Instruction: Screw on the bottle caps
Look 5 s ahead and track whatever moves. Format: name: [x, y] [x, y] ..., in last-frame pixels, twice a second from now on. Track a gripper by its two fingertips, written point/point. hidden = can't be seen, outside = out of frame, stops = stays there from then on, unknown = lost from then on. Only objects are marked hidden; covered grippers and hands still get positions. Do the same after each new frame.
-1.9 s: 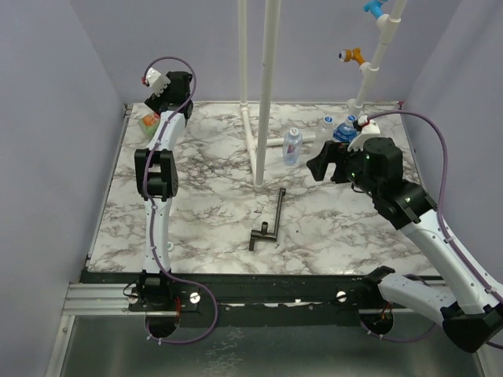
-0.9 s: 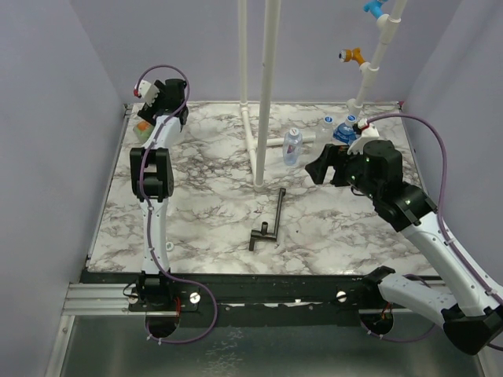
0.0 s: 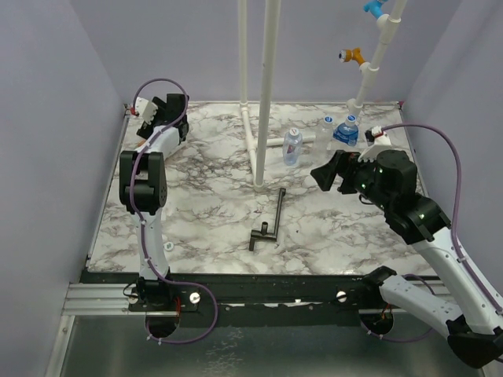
clear bottle with fruit label: [157, 144] [174, 158] [178, 172] [187, 182] [193, 190] [192, 194] [190, 200] [188, 203] [189, 202] [193, 203] [196, 204]
small white bottle cap: [169, 246] [169, 246] [169, 246] [169, 246] [169, 246] [169, 246] [169, 246] [169, 246] [173, 244] [179, 240] [185, 236]
robot's left gripper: [150, 138]/[161, 117] [165, 147]/[177, 126] [167, 161]/[179, 139] [176, 167]/[194, 149] [185, 157]/[211, 157] [196, 163]/[215, 180] [199, 173]/[216, 189] [205, 178]/[210, 183] [204, 178]/[211, 182] [203, 179]/[211, 182] [225, 189]/[231, 194]
robot's right gripper: [314, 170]/[339, 170] [317, 172]/[342, 173] [318, 174]/[343, 175] [317, 176]/[342, 177] [313, 176]/[338, 177] [310, 178]/[334, 178] [309, 179]/[333, 179] [310, 179]/[334, 178] [311, 180]/[334, 179] [306, 180]/[328, 179] [290, 183]/[309, 182]

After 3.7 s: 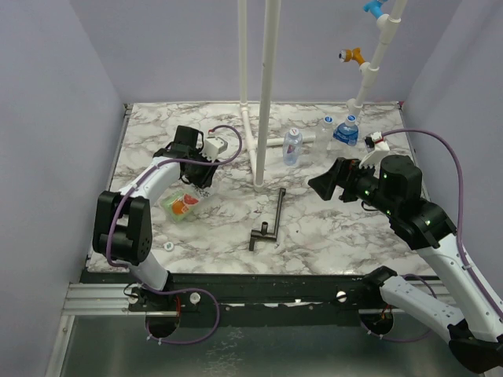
clear bottle with fruit label: [187, 202] [191, 203] [194, 203] [198, 204] [201, 205] [205, 206] [209, 207] [212, 207] [216, 208] [219, 209] [223, 210]
small white bottle cap: [169, 246] [175, 242] [182, 238] [188, 234] [194, 231] [201, 227] [207, 223] [213, 219] [219, 215] [226, 211] [232, 208]
robot's left gripper: [204, 178]/[211, 183] [203, 176]/[210, 180] [210, 184]/[217, 188] [231, 186]/[237, 192] [186, 155]/[197, 157] [161, 154]/[172, 153] [150, 154]/[162, 152] [142, 153]/[153, 151] [108, 149]/[118, 144] [105, 147]/[115, 142] [112, 144]/[123, 139]
robot's right gripper: [311, 180]/[334, 178] [310, 180]/[334, 179] [298, 182]/[319, 181] [284, 178]/[302, 178] [238, 223]/[258, 212] [208, 239]/[224, 224] [185, 239]/[200, 223] [177, 241]/[190, 224] [169, 254]/[180, 235] [163, 256]/[171, 240] [169, 249]/[172, 242]

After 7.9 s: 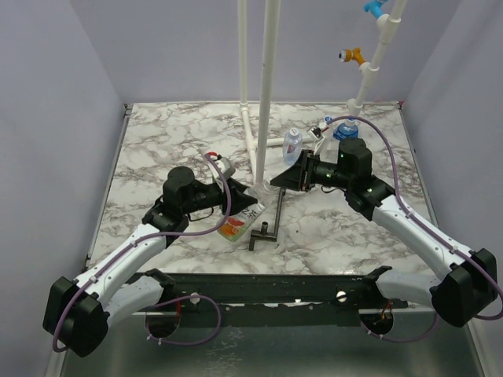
clear bottle with fruit label: [244, 214] [248, 214] [252, 213] [253, 210] [253, 207] [253, 206] [252, 204] [250, 206] [248, 208] [248, 209] [255, 204]
small white bottle cap: [269, 185] hidden hidden hidden hidden hidden [279, 181] [278, 181] [277, 180] [276, 179] hidden
robot's left gripper: [253, 191]/[257, 199] [257, 191]/[261, 198] [260, 190]/[264, 197] [261, 188]/[264, 194] [260, 185]/[264, 191] [261, 182]/[266, 189] [263, 185]/[268, 192] [262, 184]/[268, 191] [259, 185]/[266, 191] stops
robot's right gripper: [272, 181]/[275, 180] [274, 183]/[278, 182] [276, 183]/[280, 180] [275, 180]/[279, 177] [276, 178]/[280, 176] [278, 176]/[283, 176] [280, 177]/[285, 179] [280, 176]/[285, 179] [277, 176]/[283, 178] [276, 175]/[281, 177] [275, 173]/[280, 174]

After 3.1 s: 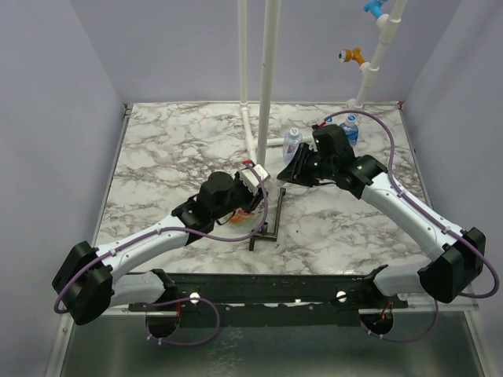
clear bottle with fruit label: [251, 204] [249, 206] [247, 208] [249, 208] [257, 203] [264, 199] [268, 199] [270, 198] [272, 197] [275, 197] [277, 197]
robot's left gripper: [262, 185]/[268, 192] [261, 186]/[268, 192] [259, 185]/[265, 191] [258, 184]/[264, 190] [258, 183]/[264, 189] [262, 182]/[268, 187] [262, 185]/[268, 189] [265, 184]/[271, 188] [267, 183]/[272, 187] [270, 184]/[275, 188] [273, 183]/[278, 187]

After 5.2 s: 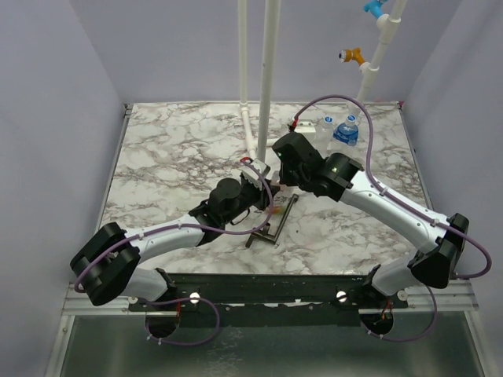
clear bottle with fruit label: [277, 198] [277, 198] [277, 198] [278, 198] [280, 198] [278, 201] [277, 203] [279, 202] [281, 201] [286, 199] [290, 199]
robot's left gripper: [275, 183]/[280, 187] [275, 184]/[281, 187] [277, 184]/[282, 187] [277, 184]/[283, 187] [275, 184]/[280, 188] [273, 184]/[278, 188] [275, 185]/[279, 189] [276, 185]/[280, 189] [277, 185]/[281, 189] [282, 184]/[287, 187] [285, 184]/[291, 188]
robot's right gripper: [282, 174]/[290, 174] [282, 173]/[291, 174] [279, 182]/[295, 182] [279, 183]/[305, 183] [284, 175]/[304, 167] [280, 179]/[295, 169] [279, 179]/[291, 170] [280, 176]/[289, 170] [284, 174]/[290, 170] [290, 173]/[297, 170] [295, 171]/[302, 171]

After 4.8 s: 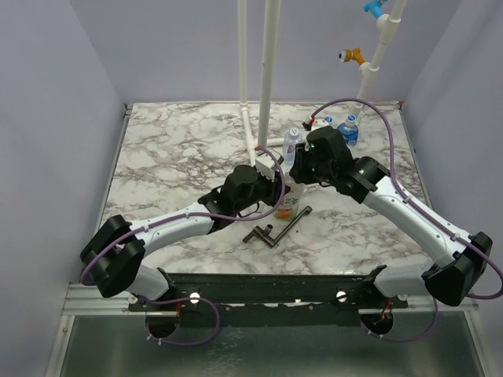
robot's left gripper: [284, 184]/[289, 188] [287, 184]/[292, 187] [287, 184]/[292, 188] [280, 183]/[285, 187] [285, 189]/[288, 193] [288, 190]/[291, 195] [286, 186]/[295, 196] [273, 198]/[290, 218] [278, 201]/[299, 221] [285, 200]/[302, 212] [288, 200]/[300, 209]
robot's right gripper: [294, 172]/[301, 171] [296, 171]/[304, 172] [294, 168]/[317, 171] [288, 179]/[312, 172] [285, 178]/[303, 172] [289, 182]/[305, 177] [294, 182]/[303, 179] [295, 181]/[303, 180] [296, 181]/[304, 180] [296, 181]/[304, 180] [294, 181]/[308, 178]

